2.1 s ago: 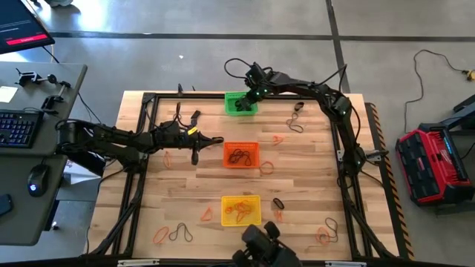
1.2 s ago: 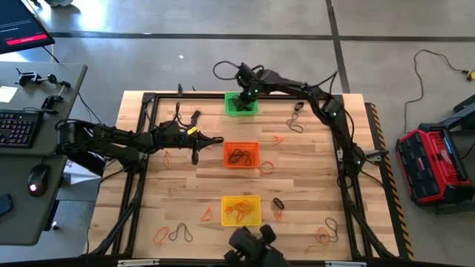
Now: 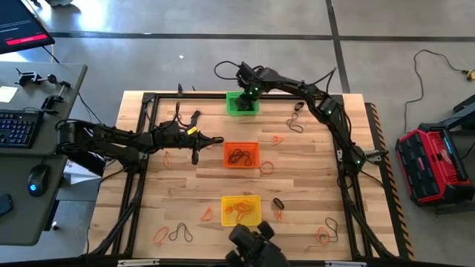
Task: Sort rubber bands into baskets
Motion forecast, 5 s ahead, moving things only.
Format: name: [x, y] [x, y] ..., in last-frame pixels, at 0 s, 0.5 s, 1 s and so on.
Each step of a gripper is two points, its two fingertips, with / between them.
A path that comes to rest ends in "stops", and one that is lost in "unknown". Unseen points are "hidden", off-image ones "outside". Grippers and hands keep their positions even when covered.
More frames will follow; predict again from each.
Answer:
robot's left gripper: [216, 141]/[216, 141] [216, 141]/[216, 141] [215, 142]/[215, 142] [213, 143]/[213, 143] [211, 152]/[211, 152] [207, 173]/[207, 173] [203, 188]/[203, 190] [209, 199]/[209, 205] [207, 203]/[208, 209] [209, 207]/[210, 212] [211, 208]/[211, 208]
robot's right gripper: [244, 104]/[248, 101] [233, 95]/[235, 93] [219, 101]/[219, 101] [214, 111]/[214, 111] [230, 123]/[230, 123] [240, 144]/[240, 144] [239, 150]/[239, 150] [239, 152]/[239, 152] stops

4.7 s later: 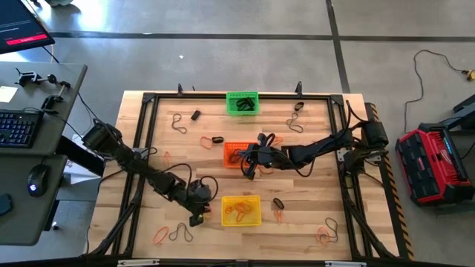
orange rubber band: [207, 214] [211, 208] [221, 210] [231, 212] [240, 214] stops
robot's left gripper: [209, 206]/[210, 211] [215, 204]/[215, 204] [230, 200]/[230, 200] [238, 201]/[238, 201] [242, 209]/[242, 209] [241, 207]/[240, 211] [236, 199]/[234, 204] [235, 202]/[235, 203] [225, 189]/[225, 189] [216, 181]/[216, 181] [215, 181]/[215, 181]
robot's right gripper: [239, 153]/[239, 153] [240, 159]/[240, 159] [244, 160]/[244, 160] [257, 155]/[257, 155] [261, 157]/[261, 157] [260, 159]/[260, 159] [260, 159]/[260, 159] [260, 162]/[260, 162] [262, 168]/[262, 168] [276, 188]/[276, 188] [298, 207]/[300, 202]

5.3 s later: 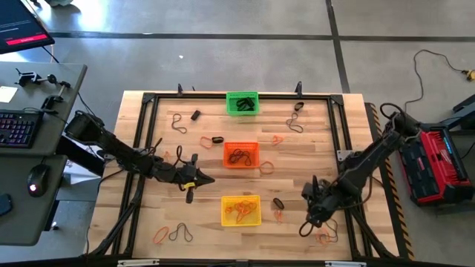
robot's right gripper: [308, 211]/[310, 205] [312, 217]/[315, 212] [323, 226]/[325, 220] [326, 229]/[329, 222] [325, 225]/[329, 220] [328, 223]/[328, 222] [328, 206]/[328, 206] [305, 182]/[305, 182] [275, 162]/[275, 162] [245, 147]/[245, 147] [242, 144]/[242, 144]

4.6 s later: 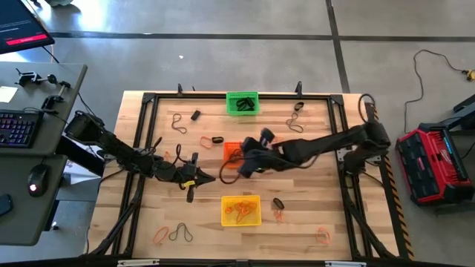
short thick black rubber band: [196, 115] [196, 115] [196, 115] [196, 115] [196, 115] [196, 115] hidden hidden hidden hidden [218, 102]
robot's left gripper: [216, 180]/[216, 180] [216, 180]/[216, 180] [216, 180]/[216, 180] [216, 180]/[216, 180] [216, 173]/[216, 173] [210, 144]/[210, 144] [197, 125]/[197, 125] [192, 118]/[196, 121] [191, 117]/[196, 121] [202, 116]/[202, 117] [218, 103]/[218, 103]
robot's right gripper: [243, 148]/[243, 148] [243, 145]/[243, 145] [240, 152]/[240, 152] [238, 154]/[242, 148] [236, 158]/[236, 158] [251, 153]/[251, 153] [255, 158]/[255, 158] stops

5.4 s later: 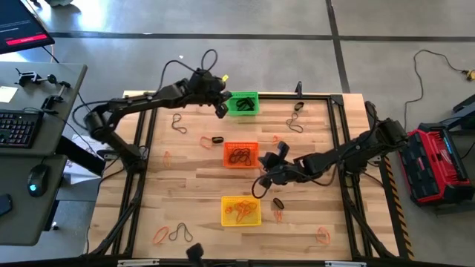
short thick black rubber band: [228, 96] [245, 101] [248, 103] stops
robot's left gripper: [228, 98]/[228, 98] [239, 104]/[239, 104] [237, 107]/[238, 107] [234, 106]/[236, 109] [231, 106]/[231, 106] [219, 118]/[219, 118] [221, 139]/[221, 139] [216, 152]/[216, 152] stops
robot's right gripper: [258, 159]/[258, 159] [258, 158]/[258, 158] [258, 158]/[258, 158] [258, 158]/[258, 158] [258, 158]/[258, 158] [258, 156]/[258, 156] [257, 156]/[257, 156] [273, 141]/[274, 141] [276, 133]/[280, 130] [273, 138]/[276, 136] [269, 141]/[270, 141]

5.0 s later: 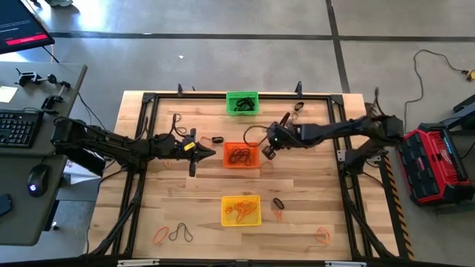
orange rubber band: hidden [250, 179] [239, 202] hidden hidden hidden [246, 208] stops
robot's right gripper: [269, 141]/[270, 141] [250, 178]/[250, 178] [240, 201]/[240, 201] [239, 207]/[239, 207] [239, 204]/[239, 204] [240, 208]/[241, 203] [242, 210]/[243, 203] [248, 194]/[248, 193] [250, 181]/[250, 181] [255, 174]/[255, 174] [262, 172]/[262, 172]

